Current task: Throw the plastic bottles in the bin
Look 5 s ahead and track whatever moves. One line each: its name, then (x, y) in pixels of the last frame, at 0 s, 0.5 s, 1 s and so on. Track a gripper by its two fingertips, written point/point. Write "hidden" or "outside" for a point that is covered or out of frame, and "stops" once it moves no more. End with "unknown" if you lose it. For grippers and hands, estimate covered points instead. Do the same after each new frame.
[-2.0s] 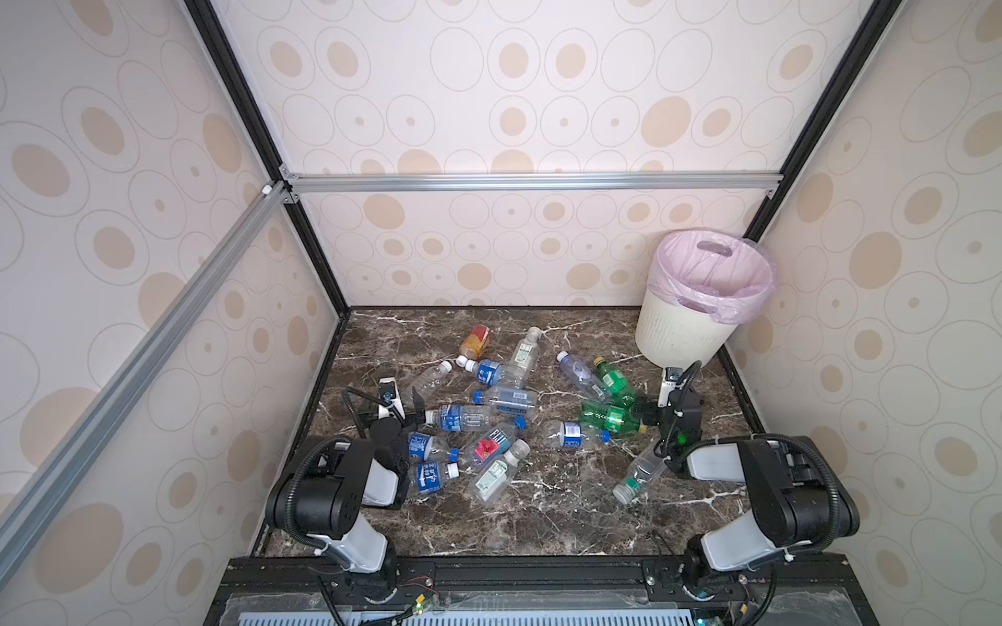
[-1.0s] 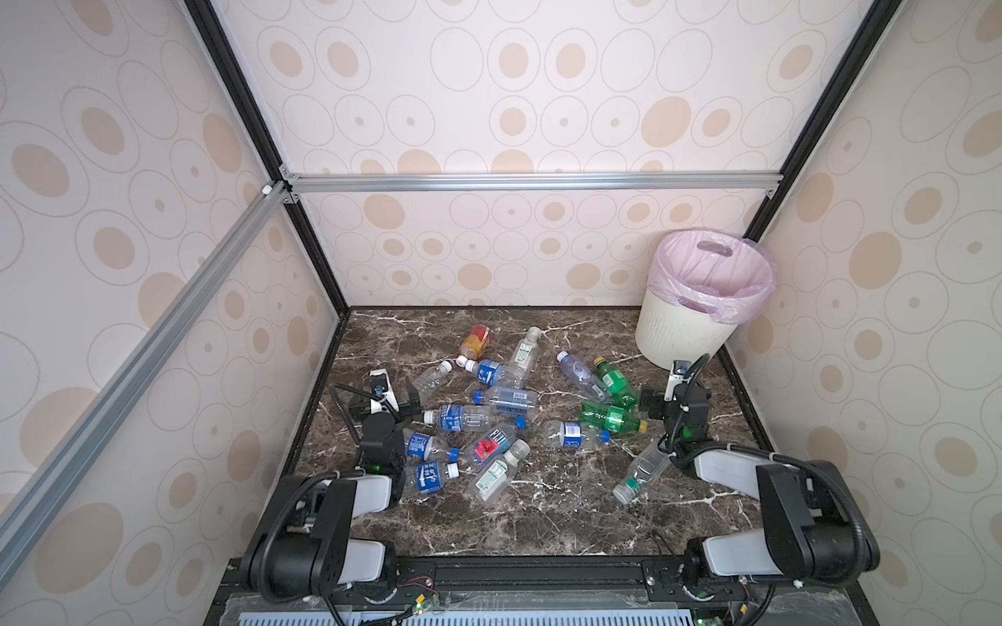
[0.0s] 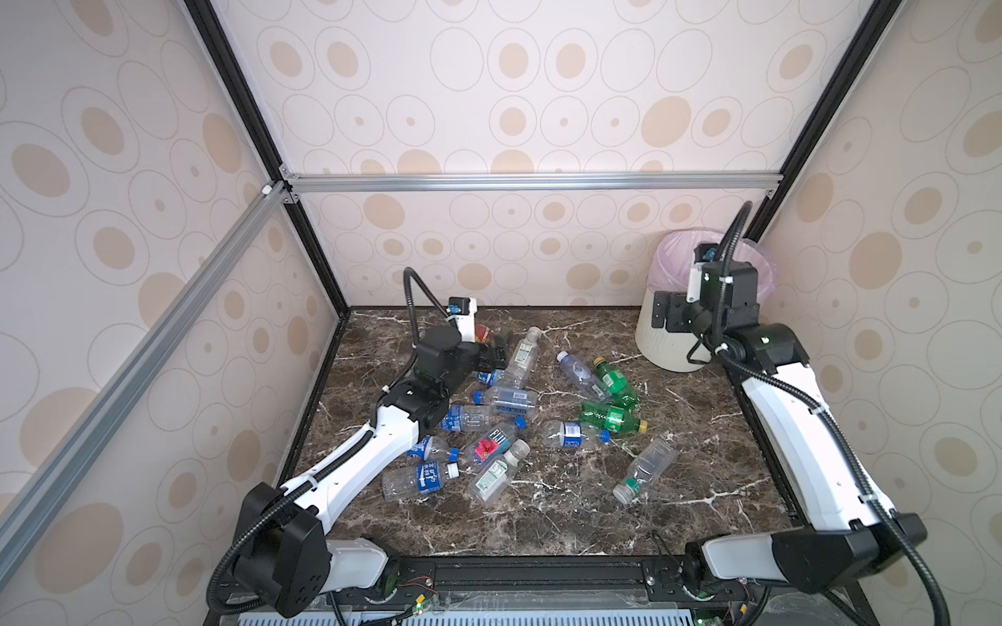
white bin with pink liner: (700, 300) (700, 300) (700, 300) (703, 306) (701, 316) (675, 315) (650, 314) (632, 313) stops
left gripper: (468, 330)/(503, 336) (501, 327)/(535, 333) (519, 326)/(553, 334) (518, 325)/(552, 333) (510, 326)/(545, 335) (496, 334)/(530, 343) (482, 341)/(515, 351) (479, 348)/(511, 360) (496, 356)/(525, 371) (523, 375)/(545, 396) (545, 386)/(568, 406)
right gripper: (656, 297)/(690, 297) (660, 276)/(688, 276) (659, 272)/(677, 272) (658, 276)/(667, 276) (647, 280)/(657, 280) (621, 284)/(631, 283) (595, 288)/(604, 287) (590, 304)/(603, 300) (626, 342)/(650, 331) (634, 410)/(661, 400) (634, 454)/(662, 464)

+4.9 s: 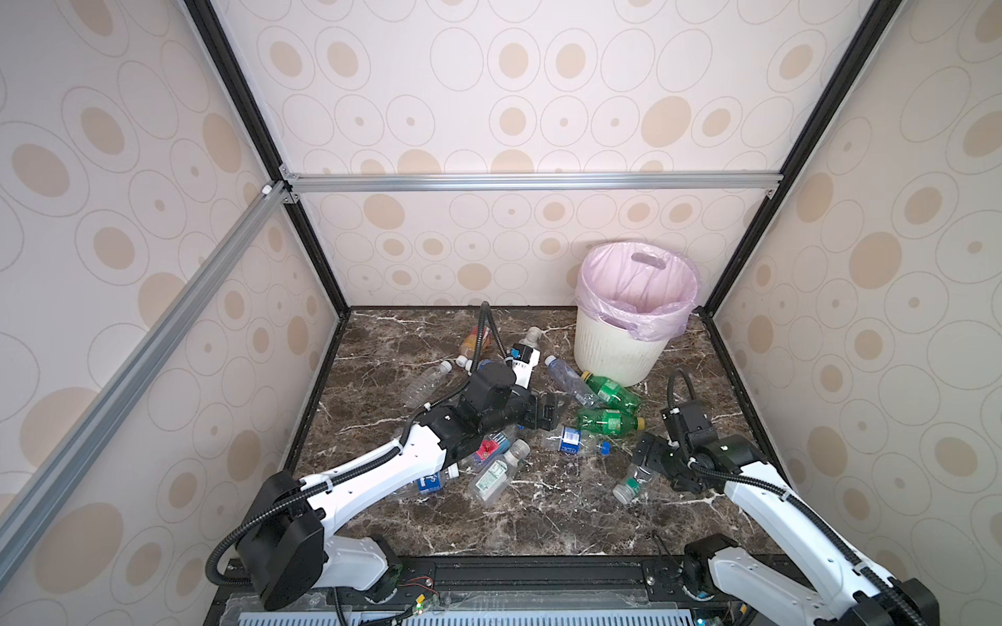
clear bottle with green label: (643, 471) (643, 471) (642, 471) (669, 392) (705, 298) (682, 226) hidden hidden hidden hidden hidden
left gripper: (543, 383)/(567, 404) (557, 401)/(573, 421) (579, 427)/(575, 459) (588, 405)/(594, 429) (594, 348)/(618, 366) (592, 326)/(622, 342) (580, 328)/(610, 343) (542, 342)/(572, 354) (463, 368)/(496, 377) (414, 393)/(445, 404) (409, 423)/(427, 440)
right gripper: (634, 454)/(662, 463) (632, 452)/(661, 469) (631, 457)/(656, 468) (657, 379)/(683, 391) (686, 285)/(714, 303) (666, 218)/(695, 233) (622, 249)/(656, 247) (624, 278)/(657, 274) (566, 355)/(594, 343) (528, 407)/(552, 391) (523, 416)/(545, 399)

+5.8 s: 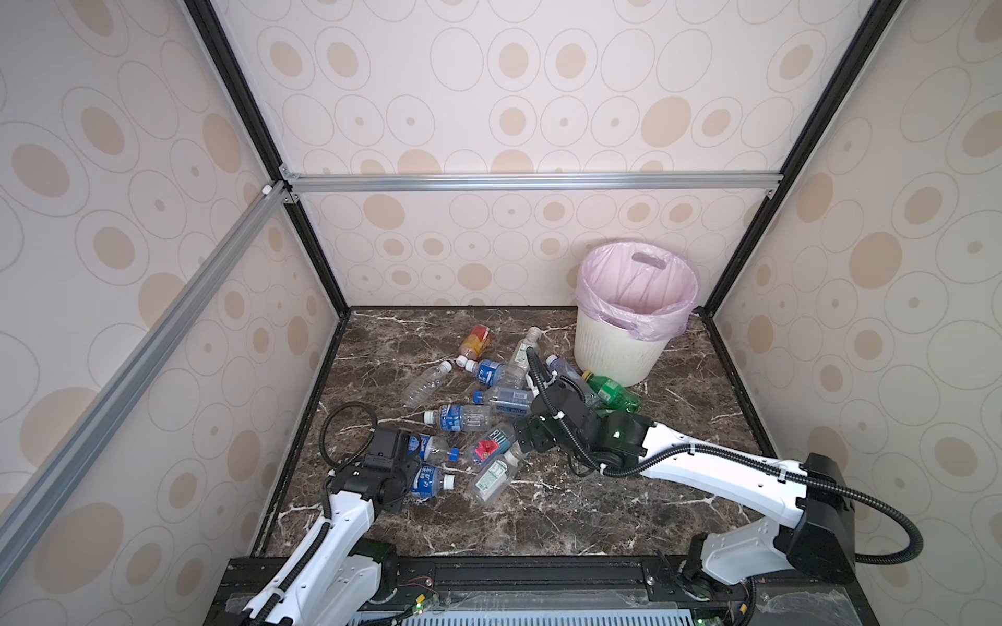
blue-label bottle with white cap: (415, 482) (424, 454) (433, 426) (454, 390) (490, 370) (519, 353) (524, 351) (561, 332) (632, 287) (685, 235) hidden
left gripper: (399, 469)/(398, 499) (410, 440)/(412, 466) (420, 410)/(427, 433) (443, 372)/(451, 393) (479, 352)/(491, 367) (508, 336)/(524, 345) (510, 334)/(528, 342) (507, 327)/(533, 334) (528, 318)/(558, 327) (570, 318)/(597, 326) (575, 323)/(600, 330)
right gripper: (515, 430)/(534, 412) (509, 421)/(529, 405) (503, 412)/(525, 399) (501, 399)/(526, 390) (507, 391)/(533, 381) (513, 384)/(539, 373) (517, 380)/(542, 369) (555, 361)/(579, 353) (620, 320)/(650, 316) (668, 270)/(701, 269) (659, 262)/(692, 261)

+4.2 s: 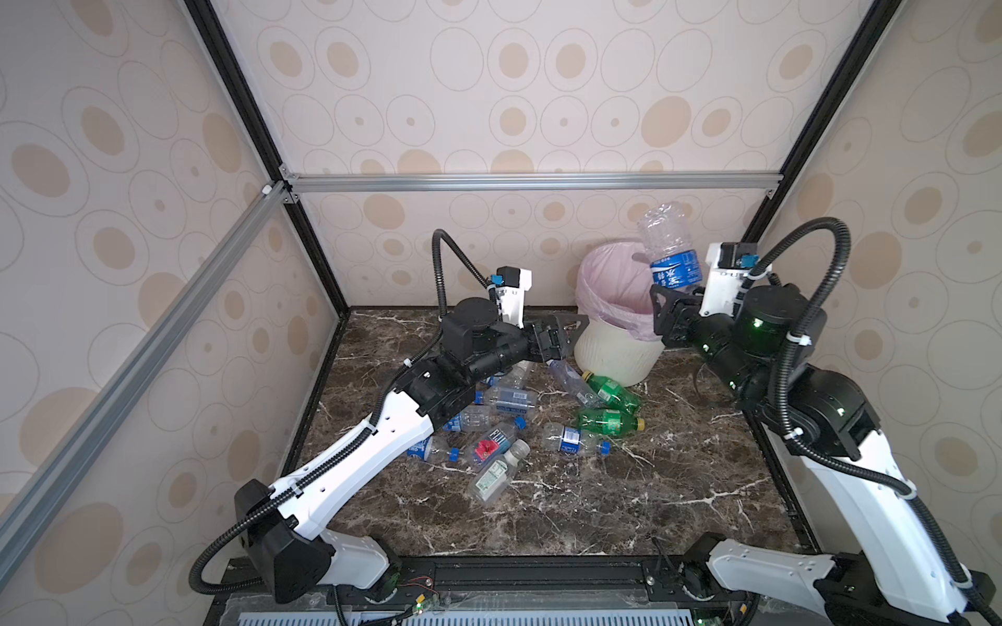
blue-label bottle with white cap: (670, 258) (695, 219) hidden hidden hidden hidden hidden hidden hidden hidden hidden
blue-label bottle with blue cap: (423, 448) (423, 448) (423, 448) (423, 448) (423, 448) (423, 448) (423, 448) (423, 447) (422, 444) (419, 434) (439, 397)
left gripper: (554, 315)/(584, 324) (581, 321)/(606, 327) (570, 324)/(595, 332) (503, 327)/(533, 332) (435, 350)/(462, 362) (410, 394)/(426, 412) (405, 419)/(409, 444) (406, 427)/(398, 454) (407, 425)/(398, 449) (406, 416)/(396, 438) (426, 377)/(425, 396)
right gripper: (653, 294)/(687, 293) (678, 254)/(711, 254) (646, 268)/(680, 265) (617, 305)/(651, 301) (558, 367)/(587, 358) (502, 418)/(525, 403) (481, 438)/(503, 423) (478, 443)/(499, 429) (480, 444)/(502, 430) (475, 444)/(498, 430) (478, 423)/(503, 410)

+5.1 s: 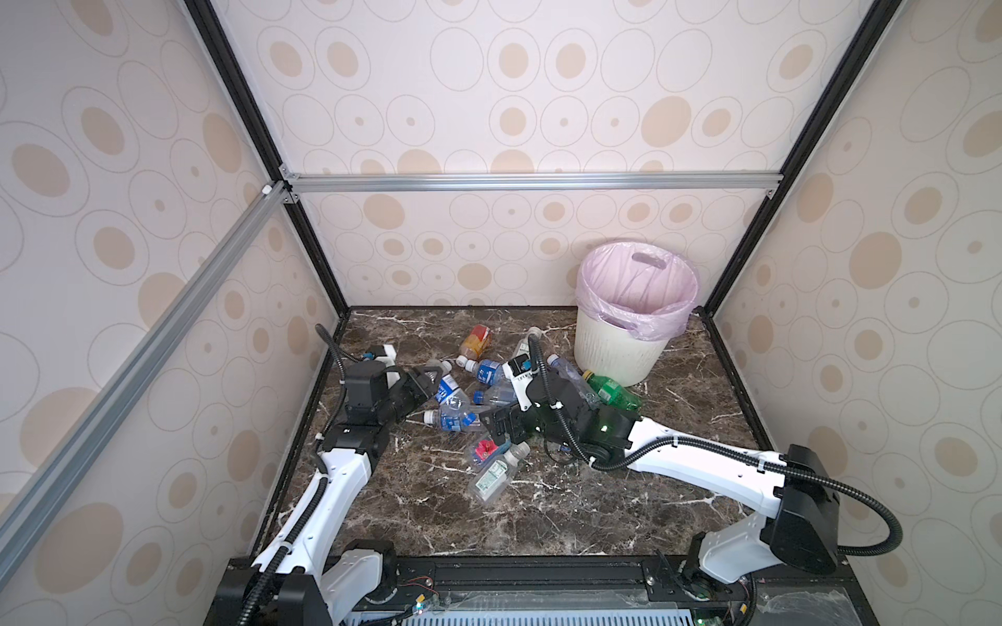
blue-label bottle with blue cap: (445, 388) (492, 374) (503, 372) (514, 369) (543, 351) (615, 292) (683, 252) hidden hidden hidden hidden
left gripper: (431, 368)/(432, 387) (478, 352)/(485, 366) (489, 349)/(498, 362) (487, 342)/(504, 353) (485, 328)/(515, 336) (533, 329)/(565, 336) (586, 336)/(613, 344) (582, 340)/(608, 348) (578, 341)/(605, 349) (553, 336)/(581, 345) (510, 340)/(535, 352)
right gripper: (479, 418)/(504, 405) (487, 401)/(514, 391) (496, 393)/(520, 386) (508, 389)/(529, 382) (536, 371)/(559, 366) (602, 313)/(631, 311) (659, 272)/(693, 276) (634, 262)/(669, 261) (631, 266)/(665, 263) (627, 290)/(660, 286) (591, 321)/(621, 315)

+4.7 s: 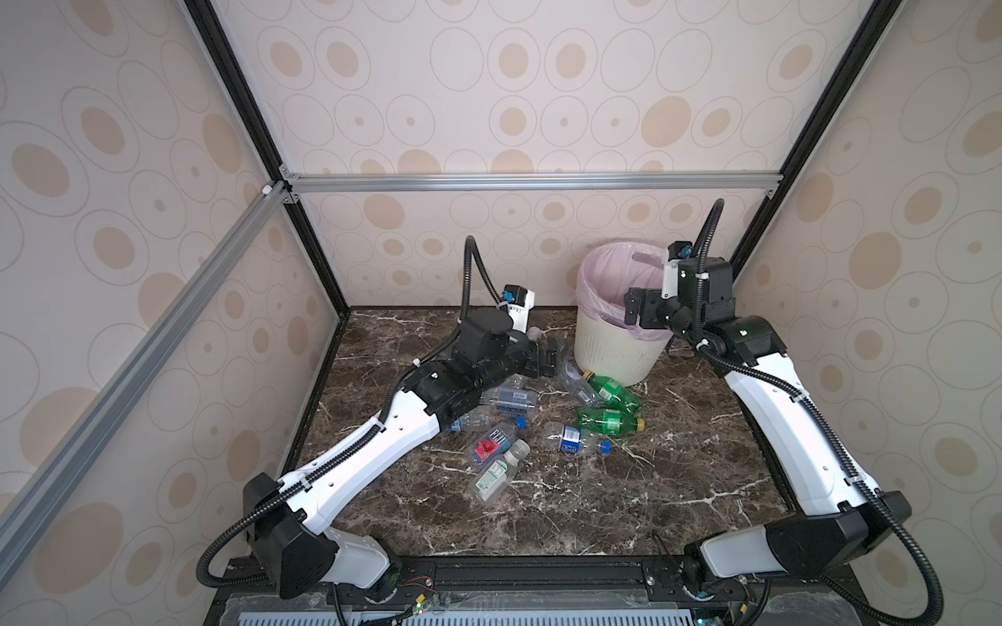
clear unlabelled bottle with white cap: hidden hidden (427, 382) (426, 382) (421, 380) (425, 374) (451, 359) (481, 349) (507, 351) (519, 354) (523, 355)
left gripper: (540, 333)/(570, 343) (490, 345)/(512, 358) (439, 356)/(455, 374) (425, 367)/(441, 386) (421, 373)/(438, 390) (423, 372)/(441, 387) (446, 360)/(464, 373) (475, 355)/(492, 365) (501, 361)/(518, 370) (512, 364)/(528, 374) (514, 365)/(531, 376)
right gripper: (625, 300)/(658, 297) (568, 335)/(597, 327) (512, 370)/(537, 357) (494, 377)/(520, 363) (493, 375)/(518, 361) (492, 367)/(517, 353) (504, 347)/(526, 335) (514, 333)/(534, 322) (515, 334)/(534, 322) (520, 334)/(535, 326) (525, 333)/(538, 327)

